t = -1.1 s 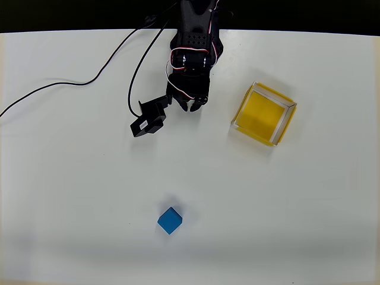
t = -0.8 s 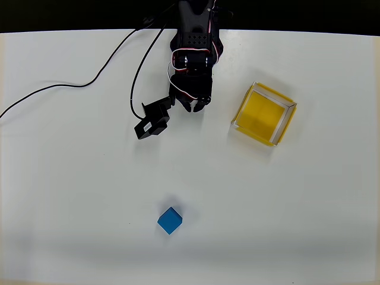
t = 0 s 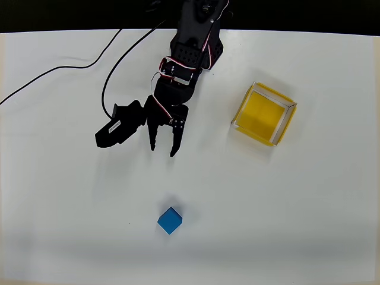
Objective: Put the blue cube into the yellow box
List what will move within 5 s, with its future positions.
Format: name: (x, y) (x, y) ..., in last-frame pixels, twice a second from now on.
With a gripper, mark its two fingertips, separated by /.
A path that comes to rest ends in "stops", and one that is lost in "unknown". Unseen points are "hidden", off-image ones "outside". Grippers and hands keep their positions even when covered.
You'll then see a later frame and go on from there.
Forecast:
blue cube: (170, 220) (170, 220) (170, 220) (169, 221) (168, 221) (167, 221) (167, 220) (186, 215) (227, 190) (267, 139) (270, 121)
gripper: (154, 151)/(168, 155) (136, 186)/(162, 198) (139, 209)/(176, 222) (145, 223)/(182, 233) (149, 230)/(184, 239) (156, 232)/(182, 238) (155, 231)/(172, 233) (174, 231)/(193, 232) (228, 211)/(249, 208) (261, 144)/(280, 139) (261, 123)/(278, 118)

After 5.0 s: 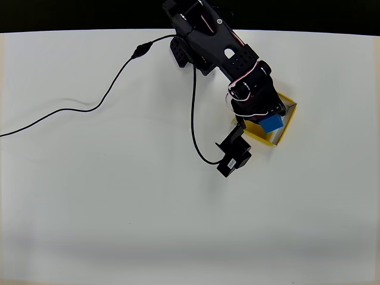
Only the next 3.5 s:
blue cube: (270, 121) (265, 121) stops
gripper: (261, 123)/(278, 118) (255, 121)/(272, 116) (256, 122)/(286, 114) (262, 153)/(283, 145) (191, 178)/(191, 178) (180, 148)/(180, 148) (185, 111)/(185, 111) (187, 110)/(187, 110)

